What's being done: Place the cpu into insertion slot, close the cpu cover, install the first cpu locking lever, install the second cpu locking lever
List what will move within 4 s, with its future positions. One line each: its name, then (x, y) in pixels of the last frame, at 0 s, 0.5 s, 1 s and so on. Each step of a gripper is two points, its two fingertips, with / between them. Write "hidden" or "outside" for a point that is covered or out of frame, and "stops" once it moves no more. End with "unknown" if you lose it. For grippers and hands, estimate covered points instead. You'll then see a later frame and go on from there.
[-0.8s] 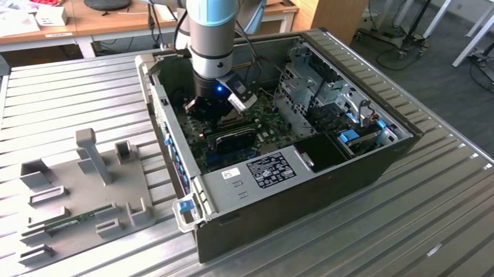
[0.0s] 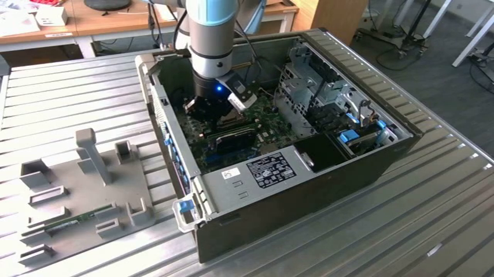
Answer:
black robot gripper: (211, 129)/(215, 129) (211, 126)/(215, 125) (212, 124)/(216, 124) (215, 124)/(219, 123) (222, 122)/(226, 121) (225, 120)/(229, 120) (225, 118)/(229, 118) (225, 116)/(229, 116) (225, 114)/(229, 114)

